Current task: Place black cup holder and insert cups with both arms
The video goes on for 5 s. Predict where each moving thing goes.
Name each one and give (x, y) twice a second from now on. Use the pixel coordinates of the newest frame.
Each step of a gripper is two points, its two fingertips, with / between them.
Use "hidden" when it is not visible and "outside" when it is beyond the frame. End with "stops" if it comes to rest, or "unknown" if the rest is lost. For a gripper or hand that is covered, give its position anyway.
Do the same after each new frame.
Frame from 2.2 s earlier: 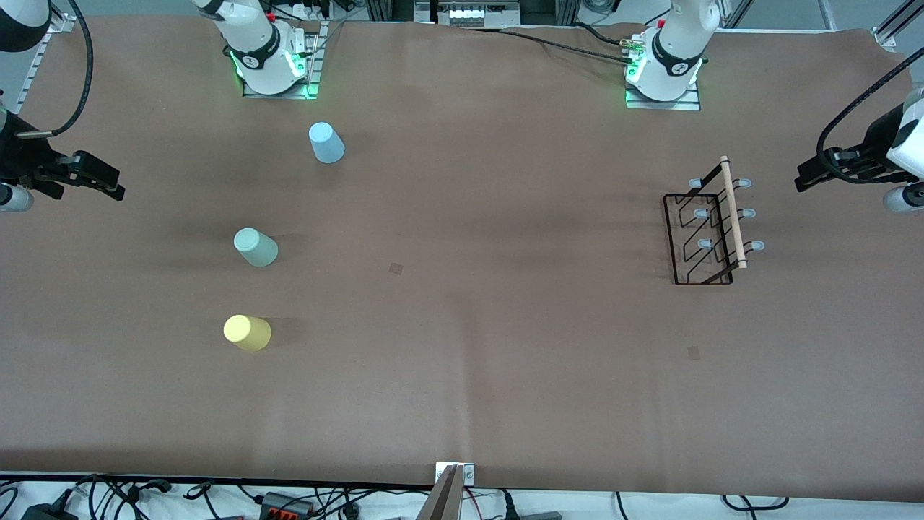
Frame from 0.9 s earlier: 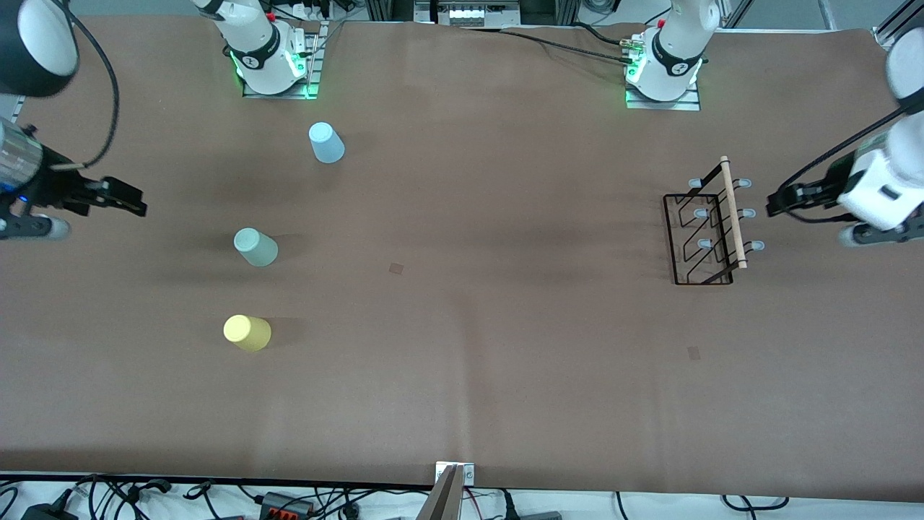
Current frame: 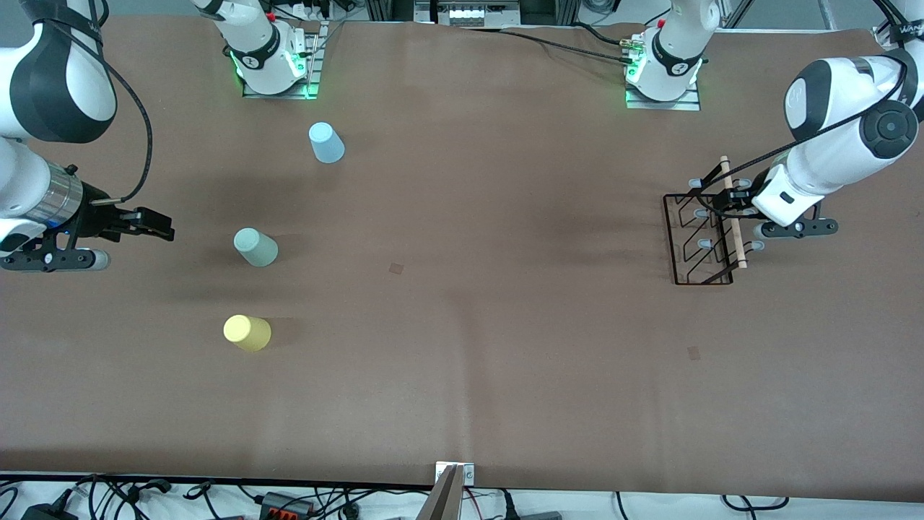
black wire cup holder with wooden handle: (712, 228) (712, 228) (712, 228) (711, 227) (693, 222) (630, 225) (567, 228) (515, 229) (492, 227) (470, 225) (457, 223)
robot's left gripper: (718, 212)/(758, 209) (714, 208)/(747, 206) (717, 207)/(738, 206) (722, 207)/(732, 206) (715, 199)/(723, 199) (679, 190)/(687, 191) (594, 185)/(603, 188) (508, 176)/(516, 179) (468, 178)/(476, 180) (459, 193)/(466, 195) (451, 192)/(459, 193)
robot's right gripper: (120, 237)/(169, 236) (117, 247)/(166, 246) (118, 248)/(168, 247) (140, 251)/(188, 249) (168, 250)/(213, 247) (203, 250)/(244, 248) (219, 244)/(258, 243) (229, 243)/(266, 242) (231, 240)/(268, 240) (238, 241)/(263, 241) (226, 243)/(253, 242)

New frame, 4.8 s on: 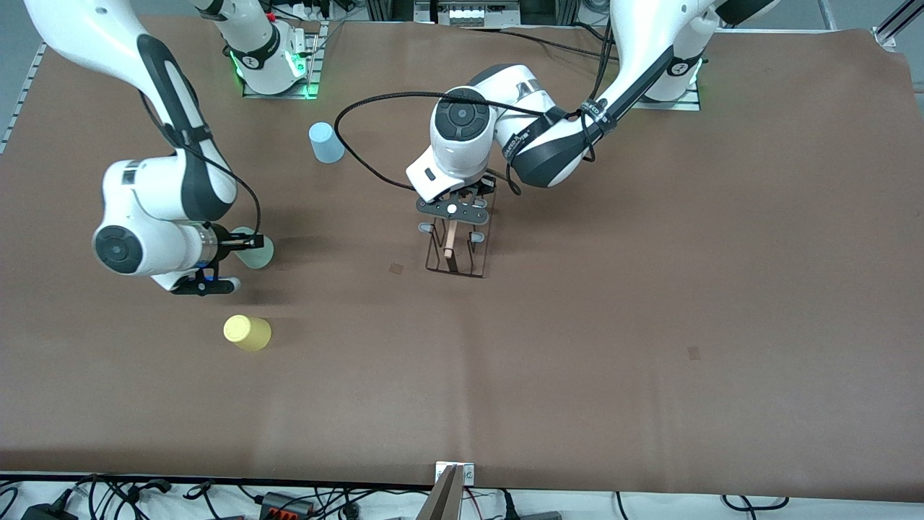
pale green cup: (253, 247) (260, 249) (268, 251) (284, 246) (319, 224) (363, 198) (410, 170) (420, 170) (429, 168) (433, 173) (437, 179)
robot's left gripper: (454, 191)/(462, 193) (448, 190)/(455, 191) (447, 193)/(455, 194) (469, 217)/(485, 217) (537, 240)/(556, 240) (615, 254)/(641, 255) (693, 251)/(730, 255) (764, 222)/(807, 225) (782, 204)/(840, 205) stops
robot's right gripper: (231, 241)/(258, 240) (239, 245)/(267, 242) (247, 245)/(276, 241) (253, 243)/(282, 240) (291, 222)/(320, 218) (356, 169)/(386, 165) (386, 153)/(415, 150) (398, 155)/(427, 152) (405, 153)/(434, 149) (410, 158)/(438, 154) (415, 166)/(442, 162)

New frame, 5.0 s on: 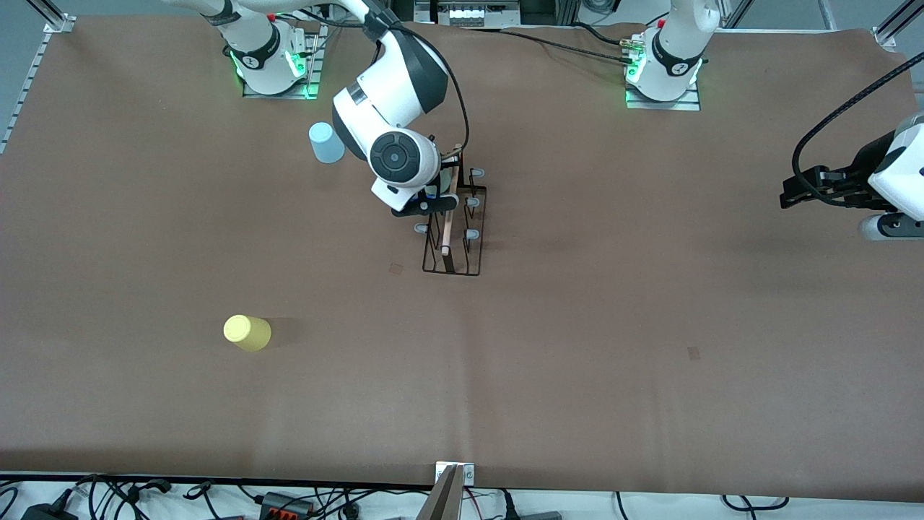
yellow cup: (247, 332) (247, 332) (247, 332) (247, 332) (247, 332) (247, 332) (247, 332) (247, 332) (249, 334) (251, 336) (276, 320)
robot's right gripper: (415, 167)/(442, 163) (412, 167)/(449, 166) (384, 171)/(428, 173) (277, 250)/(320, 262) (221, 304)/(262, 315) (218, 315)/(256, 324) (219, 322)/(258, 330) (221, 323)/(260, 329) (223, 325)/(258, 330) (228, 328)/(255, 330) (251, 315)/(281, 315)

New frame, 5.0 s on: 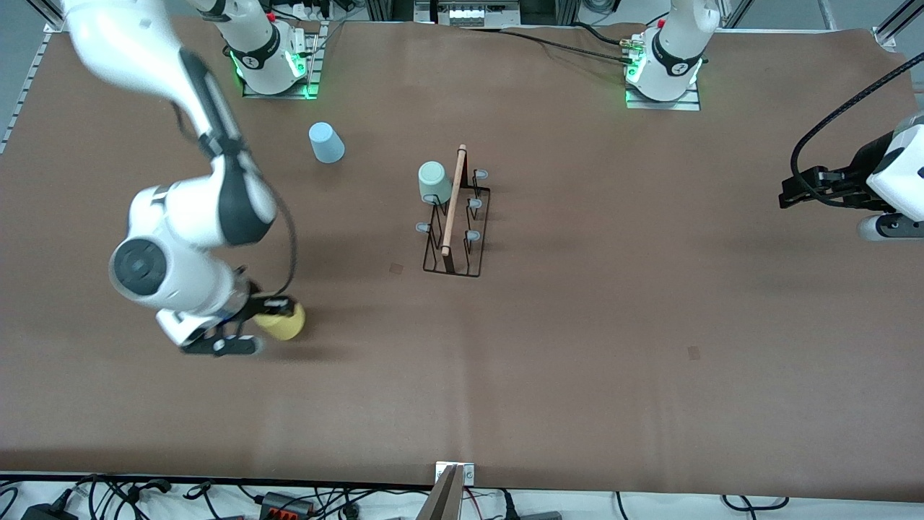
yellow cup: (280, 318) (368, 264) (417, 232) (420, 230) (424, 234) stops
robot's right gripper: (259, 311)/(289, 311) (348, 251)/(378, 256) (399, 219)/(428, 225) (403, 215)/(432, 221) (404, 220)/(433, 226) (404, 223)/(434, 230) (404, 225)/(445, 234) (418, 225)/(460, 232) (371, 243)/(418, 252) (263, 266)/(314, 272) (162, 272)/(216, 277)

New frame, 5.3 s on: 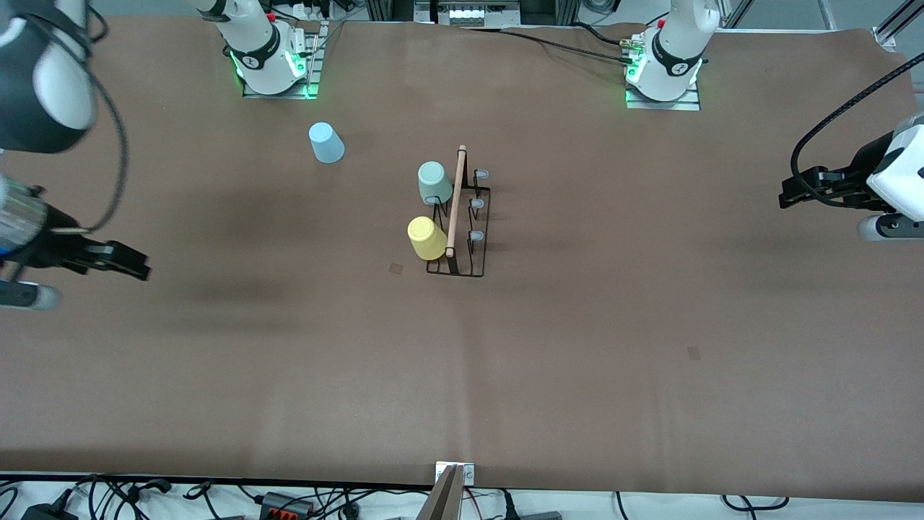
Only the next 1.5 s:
robot's right gripper: (89, 269)/(145, 275) (45, 253)/(102, 256) (58, 207)/(115, 209) (78, 191)/(131, 193)

